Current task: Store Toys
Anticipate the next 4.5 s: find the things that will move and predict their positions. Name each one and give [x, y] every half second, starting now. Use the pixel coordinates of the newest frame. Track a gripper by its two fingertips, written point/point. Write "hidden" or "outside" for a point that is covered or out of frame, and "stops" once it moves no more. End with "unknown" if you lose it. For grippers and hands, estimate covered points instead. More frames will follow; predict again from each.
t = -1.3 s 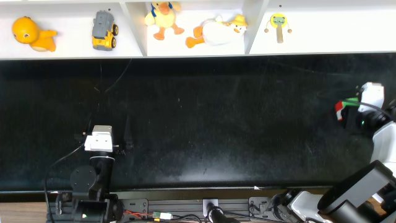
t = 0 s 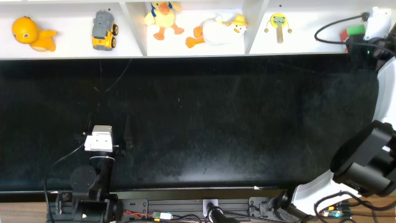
Rubik's cube: [353, 37] [346, 31] stops
robot's right gripper: [350, 42]/[366, 40] [343, 36]/[359, 35] [333, 38]/[364, 37] [324, 57]/[358, 55] [271, 80]/[305, 75] [272, 104]/[306, 104] [276, 109]/[310, 110] stops

